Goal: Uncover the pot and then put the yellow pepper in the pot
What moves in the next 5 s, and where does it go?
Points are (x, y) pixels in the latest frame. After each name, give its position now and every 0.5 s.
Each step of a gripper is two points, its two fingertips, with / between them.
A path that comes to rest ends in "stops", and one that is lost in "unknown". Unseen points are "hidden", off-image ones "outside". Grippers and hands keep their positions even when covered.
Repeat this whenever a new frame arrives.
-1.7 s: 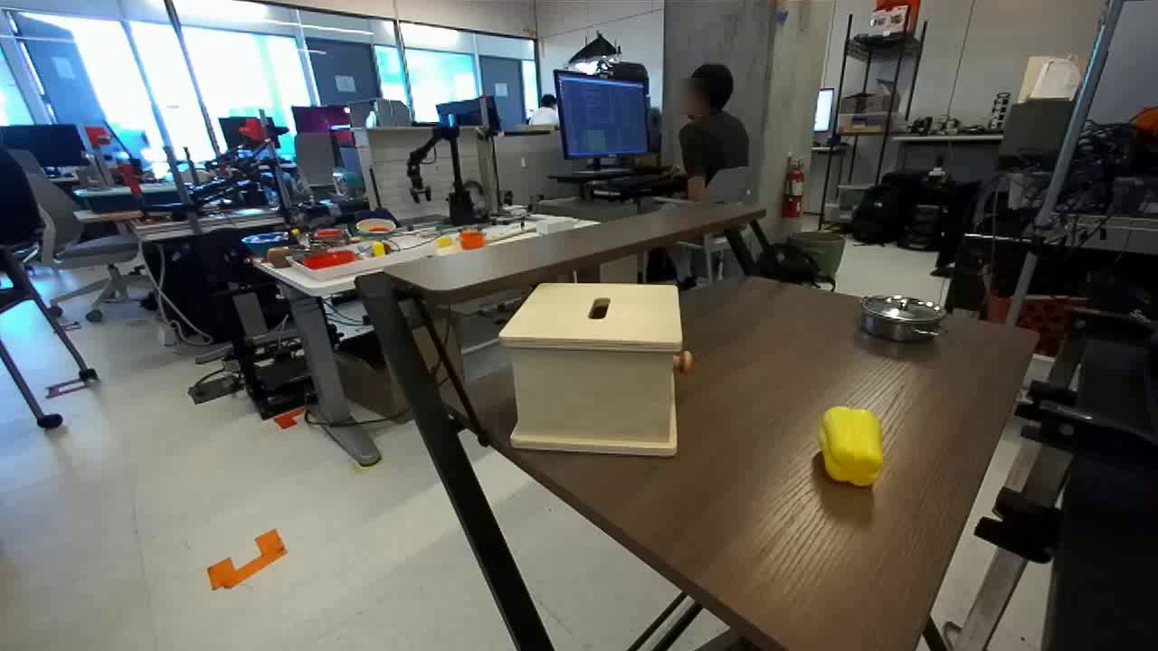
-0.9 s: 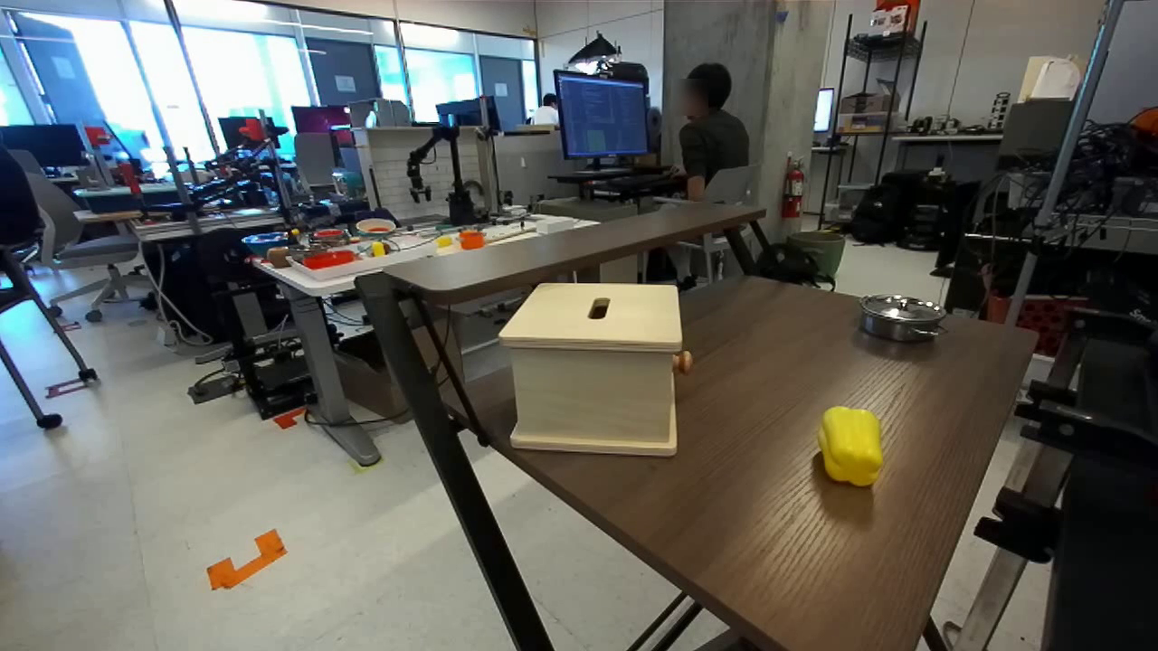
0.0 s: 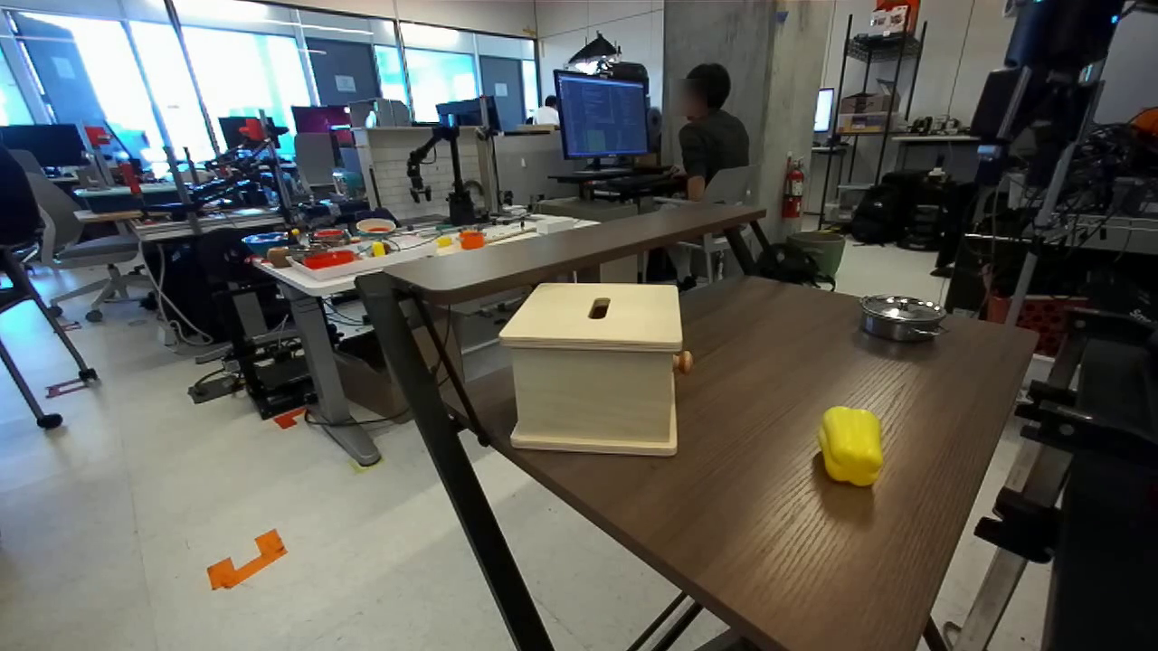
steel pot lid: (901, 307) (901, 307) (901, 307) (901, 307) (901, 307) (898, 305) (868, 262) (835, 281) (805, 326) (790, 342) (789, 342)
gripper: (1035, 187)/(988, 188) (994, 246)/(944, 252) (970, 277)/(919, 286) (951, 289)/(899, 299) (924, 301)/(890, 307) (907, 303)/(896, 305) (881, 254)/(870, 255) (828, 266)/(818, 267) (807, 332)/(796, 334) (803, 335)/(781, 339) (830, 302)/(775, 306)

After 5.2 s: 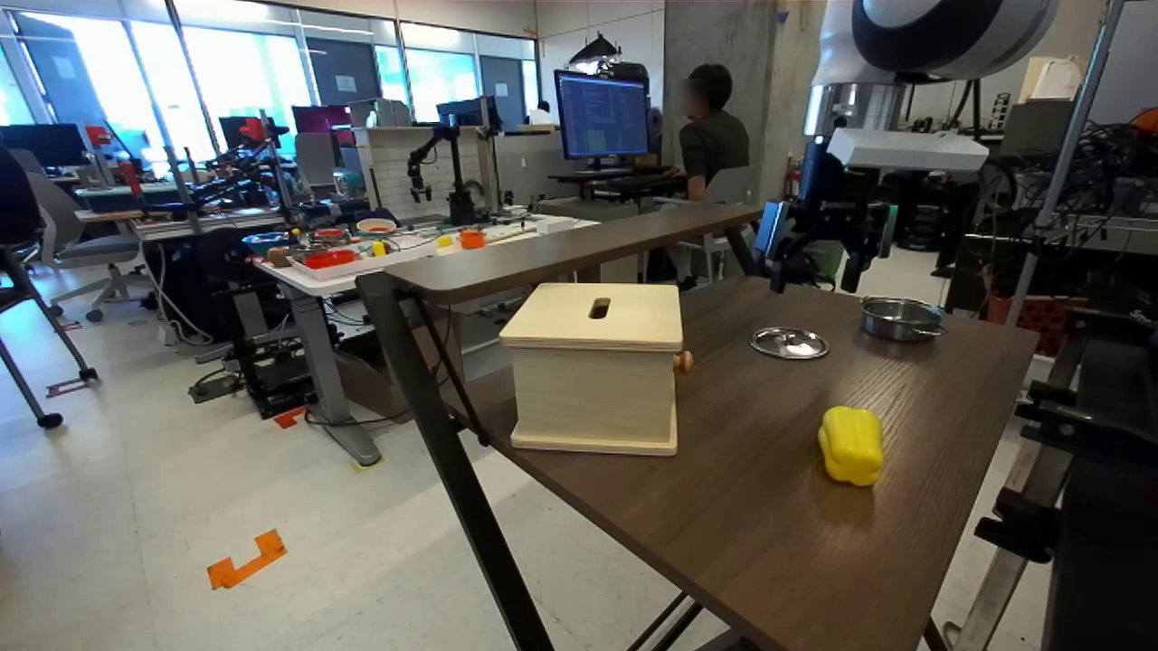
yellow pepper: (850, 445) (850, 445) (850, 445) (850, 445) (830, 436) (798, 424) (782, 417) (765, 417) (748, 420) (729, 425) (727, 425)
gripper: (845, 289)/(780, 291) (893, 319)/(805, 316) (943, 380)/(834, 375) (949, 411)/(829, 399) (929, 440)/(844, 431) (875, 434)/(860, 432) (858, 425)/(850, 424) (866, 417)/(800, 407) (862, 398)/(764, 384) (851, 397)/(758, 387) (834, 412)/(747, 409)

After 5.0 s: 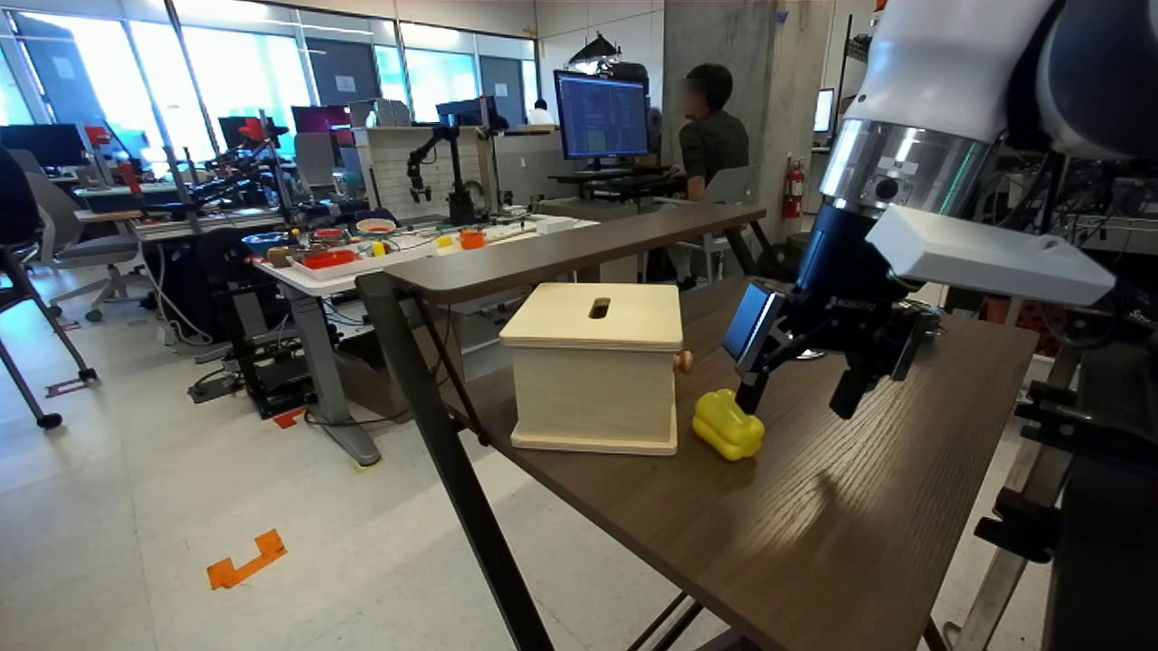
yellow pepper: (727, 425) (731, 422) (727, 415) (723, 408) (722, 407) (723, 407) (724, 404) (724, 401) (727, 395) (754, 367) (798, 303)
gripper: (834, 412)/(747, 409) (803, 425)/(730, 427) (771, 438)/(746, 440) (769, 436)/(751, 438) (811, 427)/(763, 447) (792, 391)/(751, 421) (767, 385)/(742, 413) (760, 397)/(748, 413) (761, 393)/(750, 409) (791, 367)/(780, 380) (832, 304)/(820, 313)

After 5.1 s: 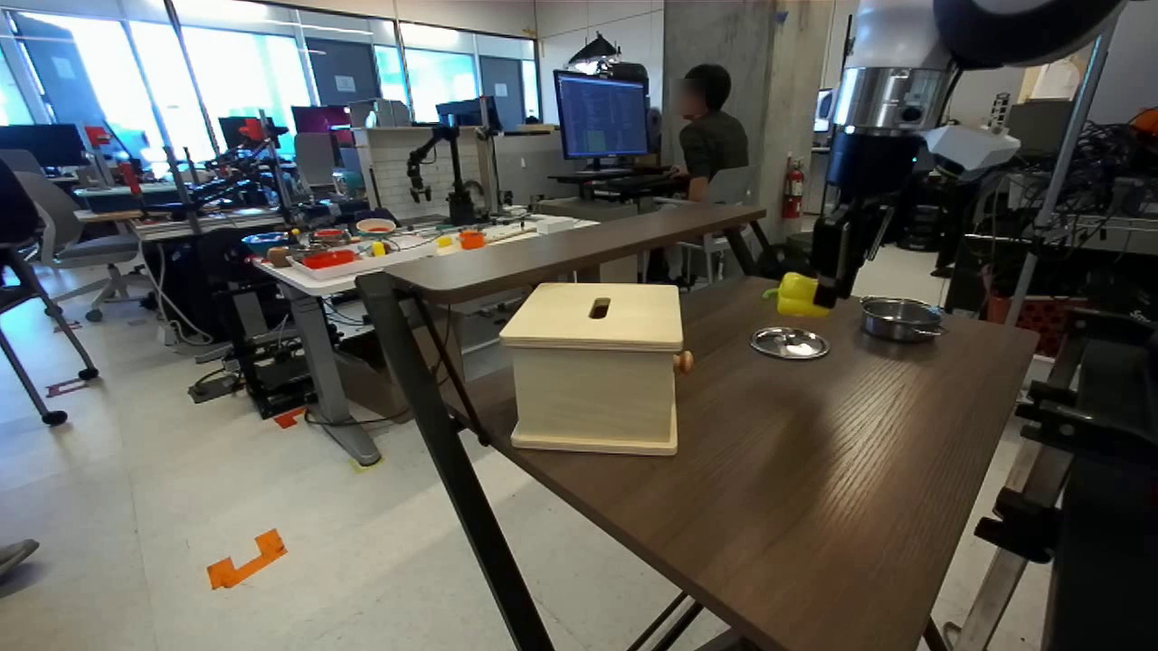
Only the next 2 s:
yellow pepper: (803, 295) (841, 278) (870, 281) (894, 293) (917, 306)
gripper: (837, 297)/(824, 305) (880, 275)/(864, 281) (913, 279)/(896, 285) (940, 292)/(923, 299) (955, 302)/(936, 310)

